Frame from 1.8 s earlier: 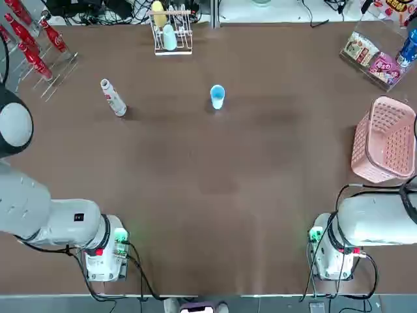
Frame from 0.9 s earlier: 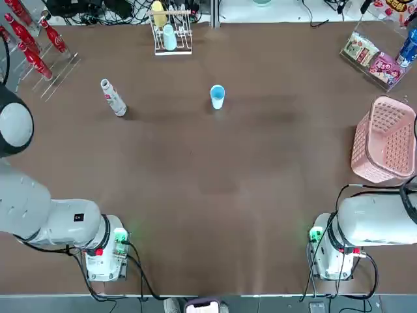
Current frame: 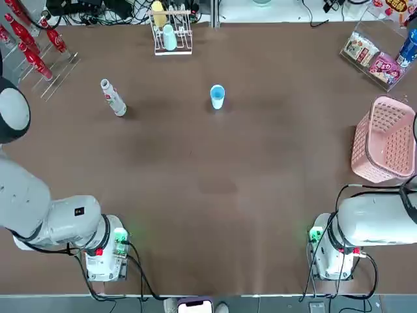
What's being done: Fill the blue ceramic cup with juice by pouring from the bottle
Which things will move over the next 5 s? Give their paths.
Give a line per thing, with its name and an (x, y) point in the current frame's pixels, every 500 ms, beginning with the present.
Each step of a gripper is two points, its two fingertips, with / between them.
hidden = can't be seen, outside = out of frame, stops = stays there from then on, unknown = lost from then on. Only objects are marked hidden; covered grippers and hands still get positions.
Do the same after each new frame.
left gripper: outside (48, 17)/(51, 3) (49, 44)/(53, 29) (58, 65)/(65, 48) (68, 89)/(77, 71) (83, 96)/(90, 78) (96, 100)/(101, 81) (106, 105)/(108, 83) (112, 108)/(116, 88) (115, 109)/(120, 90) (117, 102)/(122, 86)
right gripper: (325, 11)/(326, 0) (306, 29)/(310, 14) (277, 55)/(279, 40) (250, 79)/(251, 62) (239, 93)/(242, 76) (233, 98)/(236, 80) (229, 101)/(232, 83) (227, 102)/(229, 83) (225, 104)/(228, 86) (222, 107)/(225, 88) (219, 109)/(223, 91)

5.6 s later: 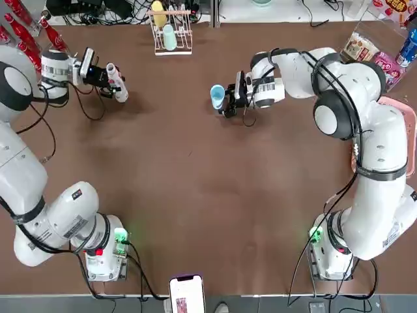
white juice bottle with pink label: (117, 83) (132, 75) (146, 67) (160, 62) (174, 61) (180, 67) (183, 72) (188, 75) (190, 76) (192, 78) (192, 80)
left gripper: (120, 90)/(124, 79) (134, 81)/(137, 70) (148, 72)/(151, 60) (163, 67)/(163, 55) (177, 66)/(176, 55) (182, 72)/(182, 59) (186, 77)/(185, 65) (191, 80)/(190, 67) (193, 81)/(192, 69) (195, 83)/(194, 70) (195, 86)/(193, 74)

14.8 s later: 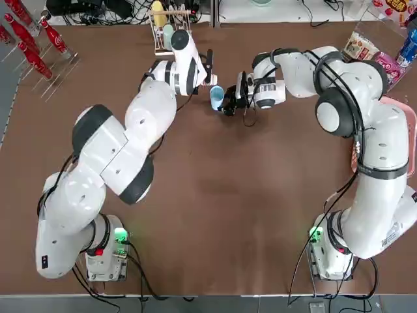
white juice bottle with pink label: (200, 75) (198, 80) (192, 77) (180, 64) (162, 62) (140, 65) (122, 74) (117, 79) (114, 83) (112, 87) (112, 91)
left gripper: (199, 82)/(203, 70) (199, 87)/(201, 75) (194, 83)/(194, 71) (182, 70)/(180, 59) (165, 67)/(164, 55) (143, 71)/(142, 58) (125, 80)/(128, 70) (120, 85)/(124, 75) (117, 88)/(121, 78) (115, 91)/(119, 82) (116, 95)/(119, 85)
right gripper: (218, 109)/(220, 95) (218, 109)/(220, 95) (218, 109)/(220, 95) (218, 109)/(220, 95) (218, 111)/(221, 94) (218, 111)/(221, 93) (219, 111)/(223, 93) (228, 102)/(232, 83) (239, 90)/(243, 70) (251, 76)/(255, 55) (268, 53)/(272, 33)

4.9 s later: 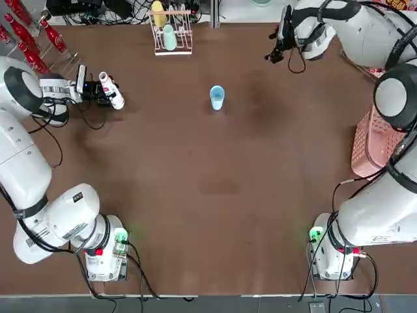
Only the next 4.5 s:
left gripper: (115, 95)/(119, 85) (117, 96)/(119, 83) (116, 100)/(118, 80) (111, 100)/(113, 78) (107, 100)/(108, 76) (94, 87)/(99, 66) (90, 71)/(96, 51) (100, 38)/(105, 20) (109, 14)/(112, 1) outside
right gripper: (265, 58)/(269, 37) (280, 33)/(284, 16) (295, 7)/(298, 0) (299, 4)/(302, 0) outside outside outside outside outside outside

